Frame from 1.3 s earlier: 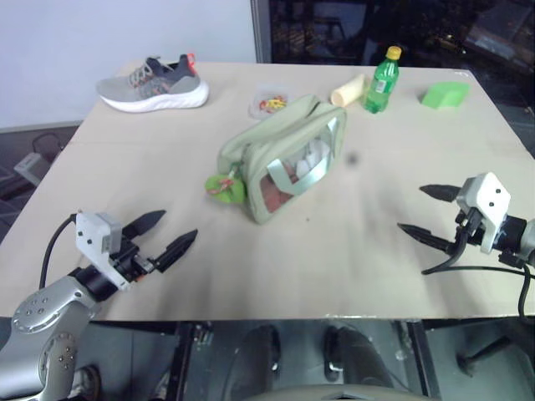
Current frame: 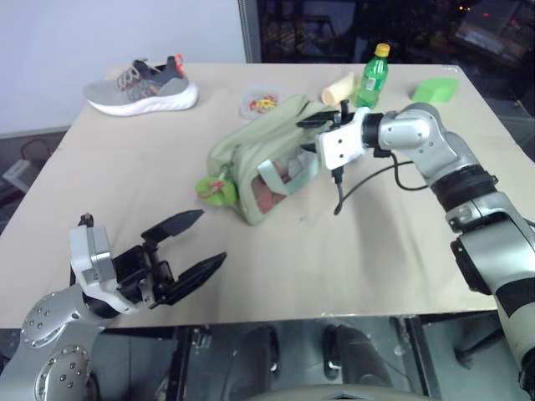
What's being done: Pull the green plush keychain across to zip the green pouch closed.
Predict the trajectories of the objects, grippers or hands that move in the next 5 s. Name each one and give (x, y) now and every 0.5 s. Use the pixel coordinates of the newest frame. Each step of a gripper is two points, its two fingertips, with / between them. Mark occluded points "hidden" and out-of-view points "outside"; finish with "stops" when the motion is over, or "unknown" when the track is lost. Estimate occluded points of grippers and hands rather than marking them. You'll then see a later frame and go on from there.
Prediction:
green pouch with clear window: (272, 159) (290, 147) (298, 157) (295, 168) (294, 168) (288, 168) (282, 167) stops
green plush keychain: (217, 190) (225, 155) (226, 152) (224, 163) (227, 157) (241, 146) (255, 134) (257, 132) (258, 132) (259, 131) (267, 123)
left gripper: (204, 211)/(227, 252) (195, 196)/(223, 225) (187, 180)/(219, 196) (201, 170)/(226, 185) (223, 164)/(234, 177) (215, 146)/(227, 165) (207, 128)/(220, 152) (203, 165)/(219, 180) (212, 176)/(228, 182) (215, 176)/(228, 180) (216, 177)/(227, 178)
right gripper: (296, 124)/(300, 146) (312, 115)/(314, 122) (300, 132)/(303, 136) (289, 148)/(292, 152) (291, 148)/(294, 152) (283, 147)/(286, 151) (276, 147)/(278, 151) (272, 147)/(275, 150) (272, 144)/(276, 157) (264, 132)/(263, 147) (266, 121)/(263, 131)

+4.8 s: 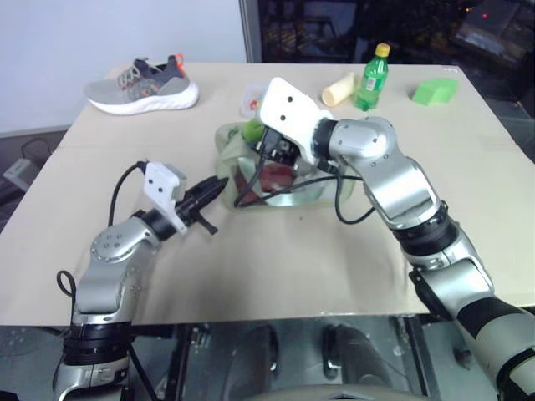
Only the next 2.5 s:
green pouch with clear window: (284, 165) (278, 159) (269, 150) (269, 152) (274, 157) (279, 162)
green plush keychain: (260, 130) (288, 101) (323, 65) hidden hidden hidden
left gripper: (217, 176)/(228, 178) (211, 179)/(222, 179) (204, 181)/(215, 181) (203, 182)/(219, 189) (209, 183)/(230, 196) (215, 190)/(238, 208)
right gripper: (259, 125)/(255, 141) (287, 99)/(284, 108) (323, 63)/(320, 70) (364, 105)/(353, 119) (372, 149)/(353, 171) (380, 168)/(358, 195)

